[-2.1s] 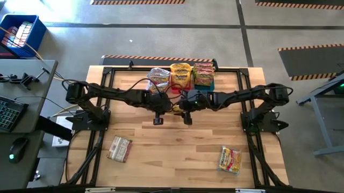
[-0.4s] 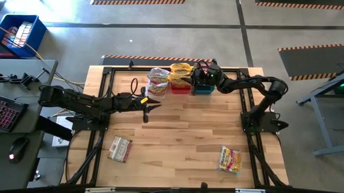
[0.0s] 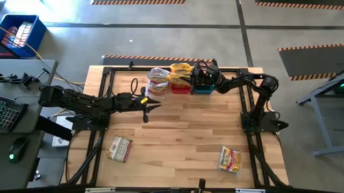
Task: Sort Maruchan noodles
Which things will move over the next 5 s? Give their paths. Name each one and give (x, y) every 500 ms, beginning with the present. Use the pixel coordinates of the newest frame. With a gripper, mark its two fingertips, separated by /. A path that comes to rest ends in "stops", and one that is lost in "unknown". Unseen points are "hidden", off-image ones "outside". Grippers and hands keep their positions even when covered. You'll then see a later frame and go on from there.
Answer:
pink noodle packet: (119, 149) (119, 149) (119, 149) (119, 149) (119, 149) (119, 149) (119, 149) (119, 149) (119, 148) (123, 147) (141, 145)
robot's left gripper: (161, 103)/(161, 105) (161, 103)/(161, 105) (161, 103)/(161, 105) (161, 103)/(161, 105) (161, 103)/(161, 105) (159, 112)/(159, 114) (143, 135)/(143, 137) (128, 149)/(128, 156) (125, 155)/(122, 162) (122, 154)/(122, 154) (143, 149)/(143, 149)
robot's right gripper: (180, 77)/(180, 77) (181, 80)/(182, 77) (182, 80)/(184, 75) (185, 82)/(185, 82) (185, 85)/(186, 80) (194, 81)/(196, 77) (196, 96)/(196, 95) (195, 103)/(195, 102) (195, 103)/(195, 102) (194, 104)/(194, 103) (194, 119)/(193, 113)

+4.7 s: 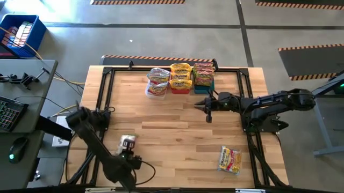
pink noodle packet: (126, 147) (151, 143) (164, 140) (166, 138) (167, 138) (167, 139) (182, 108) (197, 80) (200, 75) (201, 75) (202, 79)
robot's left gripper: (130, 152)/(130, 153) (150, 149)/(150, 149) (163, 146)/(163, 146) (166, 141)/(166, 141) (168, 140)/(168, 140) (163, 139)/(162, 141) (157, 126)/(157, 128) (156, 119)/(156, 121) stops
robot's right gripper: (194, 107)/(194, 105) (193, 127)/(191, 119) (177, 141)/(173, 132) (169, 142)/(165, 133) (169, 142)/(167, 136) (170, 141)/(169, 139) (183, 111)/(182, 109) (200, 81)/(200, 79) (203, 82)/(203, 80) (206, 82)/(206, 80) (205, 85)/(205, 83)

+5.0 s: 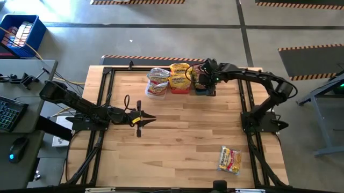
light blue and yellow noodle packet: (230, 160) (230, 160) (230, 160) (230, 160) (230, 160) (227, 161) (223, 160) (221, 160) (212, 158) (202, 156) (196, 155)
robot's left gripper: (156, 118)/(156, 120) (156, 118)/(156, 120) (157, 119)/(157, 120) (156, 120)/(156, 121) (155, 129)/(155, 131) (155, 129)/(155, 131) (155, 129)/(155, 131) (155, 129)/(155, 131) (156, 130)/(155, 132) (171, 140)/(170, 143) (181, 146)/(179, 152)
robot's right gripper: (205, 85)/(205, 83) (201, 84)/(201, 81) (200, 83)/(200, 77) (215, 116)/(215, 115) (240, 148)/(240, 148) (241, 165)/(241, 165) (220, 165)/(220, 165) (230, 160)/(230, 160) (224, 158)/(224, 158) (209, 149)/(209, 149) (204, 152)/(204, 152)

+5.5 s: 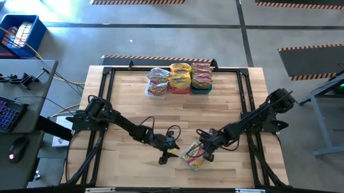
light blue and yellow noodle packet: (195, 155) (195, 154) (194, 154) (192, 152) (189, 146) (188, 146) (187, 145) (185, 141) (184, 137) stops
robot's left gripper: (180, 150)/(178, 157) (180, 150)/(179, 157) (178, 147)/(178, 151) (177, 148)/(177, 150) (177, 142)/(177, 147) (179, 141)/(179, 147) (179, 143)/(179, 144) (178, 134)/(178, 134) (177, 130)/(177, 130) stops
robot's right gripper: (203, 148)/(203, 148) (201, 146)/(201, 146) (192, 149)/(192, 149) (190, 143)/(190, 143) (190, 138)/(190, 138) (189, 138)/(189, 138) (191, 141)/(191, 140) (197, 135)/(198, 132) (200, 134)/(201, 128) (201, 132)/(201, 125) (190, 142)/(190, 134)

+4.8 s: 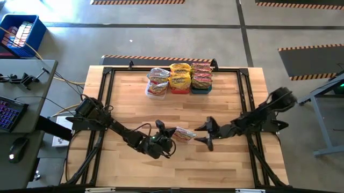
light blue and yellow noodle packet: (183, 135) (183, 135) (183, 135) (182, 135) (182, 133) (179, 133) (178, 134) (178, 134) (177, 134) (169, 116) (161, 98)
robot's left gripper: (176, 129)/(176, 129) (176, 128)/(176, 128) (176, 127)/(176, 127) (175, 127)/(175, 128) (168, 131)/(168, 133) (169, 130)/(169, 138) (175, 127)/(175, 136) (175, 130)/(174, 138) (172, 128)/(171, 131) (161, 105)/(161, 108) (154, 88)/(154, 90)
robot's right gripper: (195, 139)/(195, 131) (184, 142)/(184, 134) (180, 141)/(180, 135) (180, 141)/(180, 137) (185, 137)/(185, 134) (179, 135)/(179, 132) (177, 137)/(177, 133) (177, 137)/(176, 133) (177, 136)/(176, 130) (181, 136)/(181, 129) (182, 135)/(181, 129)

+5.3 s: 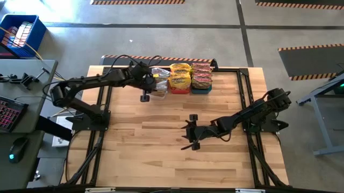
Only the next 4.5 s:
robot's right gripper: (182, 135)/(181, 129) (182, 135)/(181, 129) (182, 135)/(181, 129) (182, 136)/(181, 129) (182, 136)/(181, 129) (182, 136)/(181, 129) (182, 136)/(182, 129) (184, 137)/(183, 130) (192, 125)/(192, 122) (205, 112)/(205, 112)

